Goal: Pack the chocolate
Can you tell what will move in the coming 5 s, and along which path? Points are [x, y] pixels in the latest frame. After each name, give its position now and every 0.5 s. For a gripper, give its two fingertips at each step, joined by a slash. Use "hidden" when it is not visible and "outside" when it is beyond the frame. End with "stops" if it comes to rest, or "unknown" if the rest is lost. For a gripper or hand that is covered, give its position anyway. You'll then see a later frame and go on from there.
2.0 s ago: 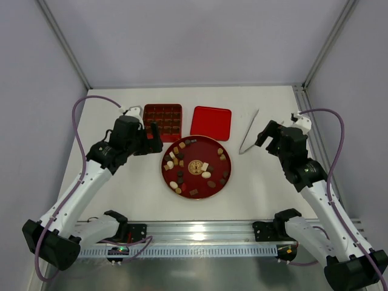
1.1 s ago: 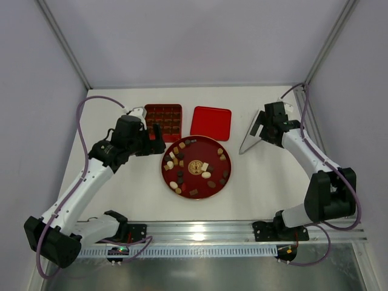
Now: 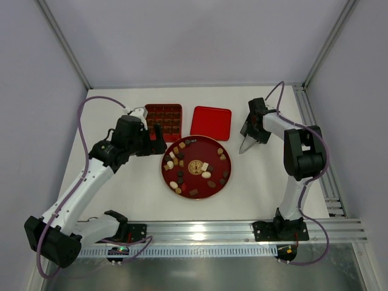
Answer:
metal tongs: [255, 132] [253, 129] [252, 129] [252, 129] [252, 129] [252, 126] [254, 128] [248, 132] [231, 150] [226, 170] [227, 177]
robot's right gripper: [246, 137]/[259, 143] [245, 136]/[257, 138] [243, 137]/[257, 140] [243, 136]/[257, 141] [244, 138]/[255, 141] [245, 135]/[254, 137] [249, 135]/[258, 136] [245, 137]/[254, 138] [229, 155]/[237, 154] [225, 177]/[232, 175] [227, 184]/[233, 182]

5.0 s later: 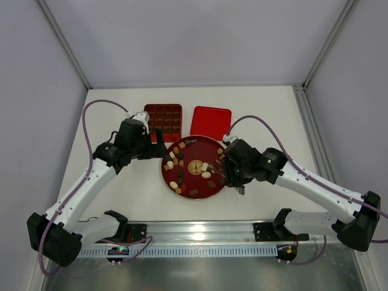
metal tongs: [227, 177] [226, 178] [225, 179] [226, 177] [220, 164] [193, 129] [174, 111] [164, 115] [160, 117] stops
dark square chocolate: [210, 169] [211, 169] [212, 168] [213, 165] [208, 149] [182, 116] [163, 100] [152, 104] [148, 106] stops
robot's left gripper: [145, 152]/[166, 150] [145, 152]/[166, 151] [145, 152]/[166, 151] [145, 152]/[166, 151] [145, 152]/[166, 151] [139, 141]/[161, 138] [123, 136]/[146, 130] [119, 138]/[143, 132] stops
robot's right gripper: [227, 183]/[233, 181] [225, 185]/[232, 183] [226, 186]/[231, 184] [227, 183]/[232, 181] [222, 170]/[227, 169] [195, 139]/[199, 137] [174, 119]/[178, 118] [162, 118]/[166, 117] [161, 124]/[165, 123] stops

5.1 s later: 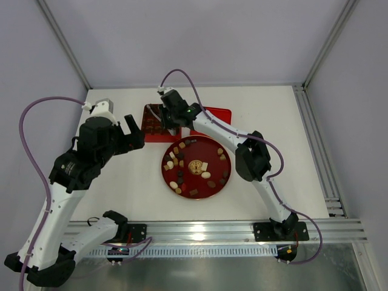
metal tongs: [161, 118] [162, 118] [166, 116] [191, 129] [210, 154] [215, 177] [214, 180] [212, 182] [211, 180] [209, 169] [189, 133]
white rectangular chocolate: [205, 167] [205, 167] [205, 167] [205, 167] [205, 167] [205, 167] [204, 167] [204, 167] [204, 166] [200, 156] [180, 118]
robot's left gripper: [119, 139]/[143, 134] [119, 140]/[143, 134] [120, 140]/[144, 134] [123, 143]/[147, 138] [130, 149]/[153, 145] [131, 151]/[154, 147] [131, 151]/[153, 147] [131, 150]/[154, 147] [131, 151]/[154, 147] [131, 151]/[154, 147] [130, 143]/[153, 139]
robot's right gripper: [162, 126]/[166, 125] [162, 126]/[167, 124] [161, 122]/[167, 120] [189, 127]/[196, 125] [215, 178]/[223, 176] [215, 186]/[224, 185] [212, 185]/[221, 185] [211, 186]/[219, 185] [211, 185]/[217, 184] [209, 173]/[214, 172] [193, 135]/[198, 134]

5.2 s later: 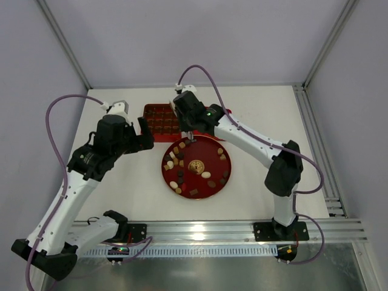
metal tongs: [181, 119] [169, 118] [166, 117] [166, 117] [166, 119] [167, 120] [170, 118] [184, 126] [215, 164] [226, 185] [228, 190]
white rectangular chocolate: [172, 104] [160, 105] [156, 103] [156, 104] [157, 106] [158, 110] stops
robot's right gripper: [182, 126]/[186, 125] [168, 125]/[172, 123] [165, 124]/[169, 123] [165, 124]/[170, 123] [166, 125]/[171, 124] [166, 126]/[172, 124] [166, 124]/[173, 122] [182, 120]/[189, 118] [215, 172]/[222, 169] [227, 192]/[234, 190] [228, 197]/[235, 194]

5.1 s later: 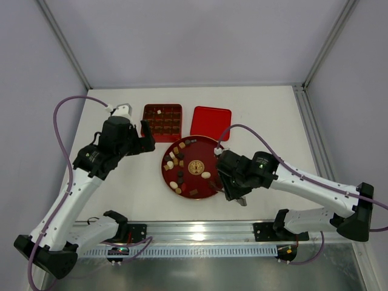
metal tongs: [229, 191] [226, 192] [219, 181] [195, 136] [180, 113] [176, 112] [176, 115] [177, 116] [187, 119] [212, 151] [222, 179]
brown oval chocolate: [212, 184] [212, 183] [205, 171] [184, 125] [171, 102] [167, 101] [167, 106] [168, 110] stops
robot's right gripper: [228, 197]/[235, 194] [226, 197]/[231, 195] [222, 187]/[227, 185] [194, 138]/[199, 136] [181, 120]/[185, 119] [176, 119]/[181, 118] [176, 123]/[181, 122] [175, 123]/[182, 121] [183, 118]/[190, 116] [212, 166]/[220, 163] [223, 186]/[231, 182]

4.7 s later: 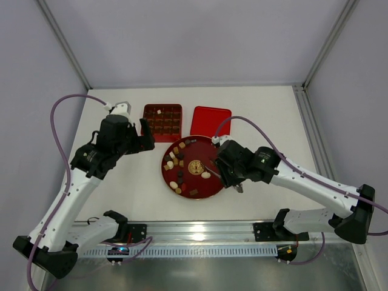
metal tongs: [222, 175] [221, 182] [222, 184] [220, 181] [219, 178] [211, 161] [198, 134] [186, 120] [184, 116] stops
white oval chocolate: [206, 175] [206, 175] [207, 174] [206, 171] [204, 169] [197, 152] [186, 125] [176, 112] [176, 108] [176, 110] hidden
robot's right gripper: [223, 182]/[230, 178] [223, 188]/[231, 183] [224, 190]/[230, 186] [223, 187]/[228, 184] [221, 184]/[226, 181] [214, 174]/[219, 171] [199, 142]/[204, 140] [184, 122]/[189, 121] [186, 122]/[191, 120] [185, 123]/[190, 121] [183, 120]/[190, 118]

